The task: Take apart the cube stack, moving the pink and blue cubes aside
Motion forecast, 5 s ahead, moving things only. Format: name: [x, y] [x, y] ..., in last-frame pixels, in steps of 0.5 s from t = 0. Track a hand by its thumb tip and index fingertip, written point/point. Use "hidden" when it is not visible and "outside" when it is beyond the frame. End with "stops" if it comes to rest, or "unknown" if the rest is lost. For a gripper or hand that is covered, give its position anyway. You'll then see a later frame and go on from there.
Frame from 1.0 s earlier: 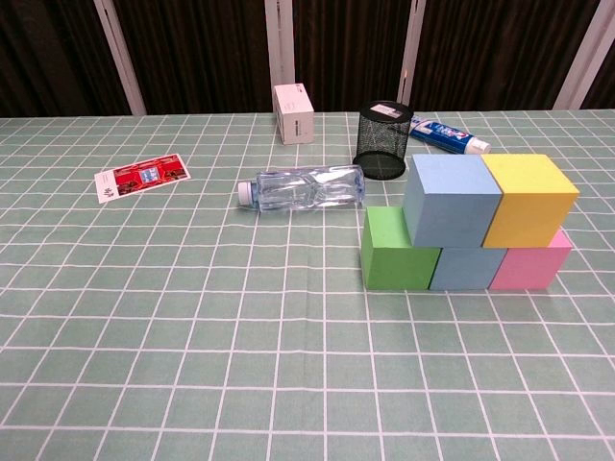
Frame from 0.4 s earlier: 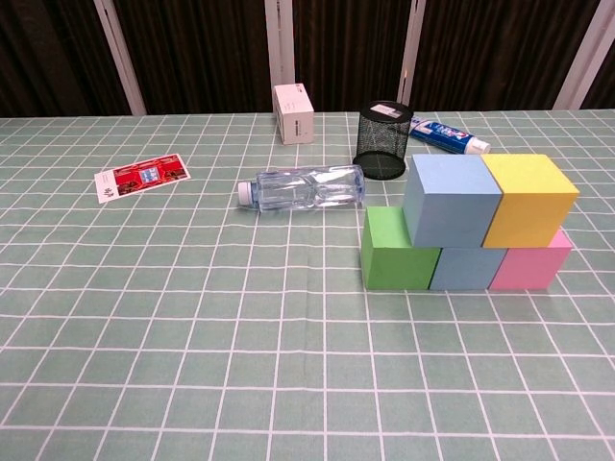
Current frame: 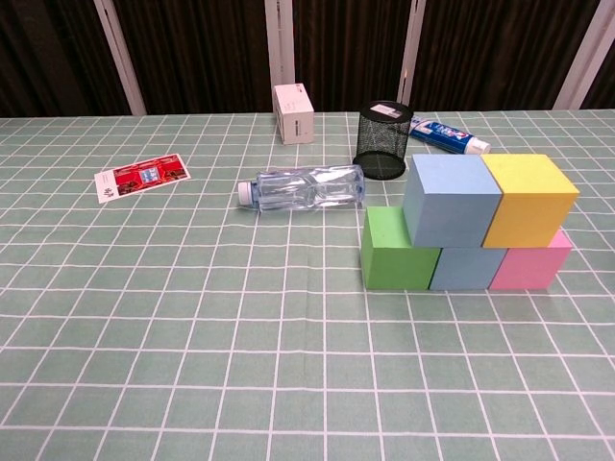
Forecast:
pink cube: [522, 248] [522, 248] [522, 248] [522, 248] [528, 242] [558, 224] [608, 194] [613, 203] [611, 217] stops
yellow cube: [525, 199] [525, 199] [525, 199] [524, 199] [526, 193] [530, 181] [499, 200] [491, 202] stops
robot hand: outside outside [571, 267]/[560, 163] [529, 261]/[533, 164] [515, 249]/[534, 168] [536, 231]/[554, 154] outside outside outside outside [613, 322]/[610, 217]

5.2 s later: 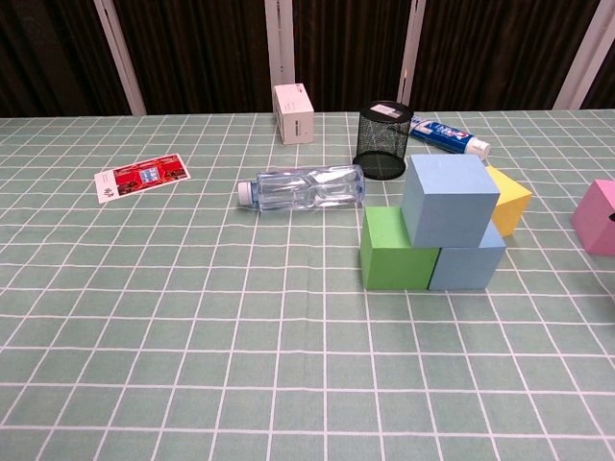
yellow cube: [491, 202] [491, 202] [473, 196] [453, 190] stops
blue cube: [461, 249] [461, 249] [461, 249] [461, 249] [460, 249] [469, 240] [532, 206] hidden hidden [613, 300] [613, 301]
blue cube: [449, 200] [449, 200] [449, 200] [449, 200] [449, 200] [451, 193] [488, 225] [515, 252] [520, 255] stops
robot hand: [613, 322]/[610, 217] [573, 317]/[542, 215] [514, 292]/[499, 197] [479, 272]/[475, 186] [465, 266]/[471, 188] [473, 257]/[479, 186] [535, 220]/[540, 165] outside outside outside outside

